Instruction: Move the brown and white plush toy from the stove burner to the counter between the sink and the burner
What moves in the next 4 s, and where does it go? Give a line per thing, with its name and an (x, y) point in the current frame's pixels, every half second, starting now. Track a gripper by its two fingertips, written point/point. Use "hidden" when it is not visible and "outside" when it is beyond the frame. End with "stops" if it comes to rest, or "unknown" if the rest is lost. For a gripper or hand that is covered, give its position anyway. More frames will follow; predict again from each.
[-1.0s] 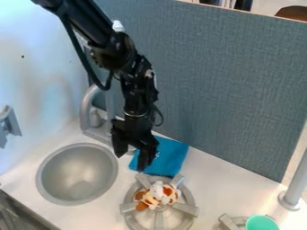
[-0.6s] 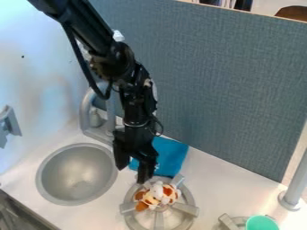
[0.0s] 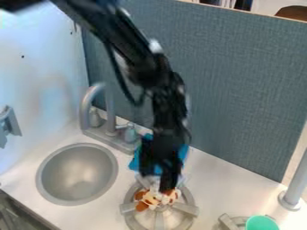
brown and white plush toy: (157, 196) (153, 195) (142, 195) (130, 194) (118, 193) (103, 201) (89, 209) (96, 207) (103, 206)
black robot gripper: (145, 175)/(165, 192) (149, 187)/(167, 205) (138, 187)/(155, 203) (126, 188)/(143, 202) (115, 188)/(130, 200) (101, 196)/(117, 207) (87, 204)/(104, 214) (93, 194)/(113, 205) (103, 179)/(125, 192)

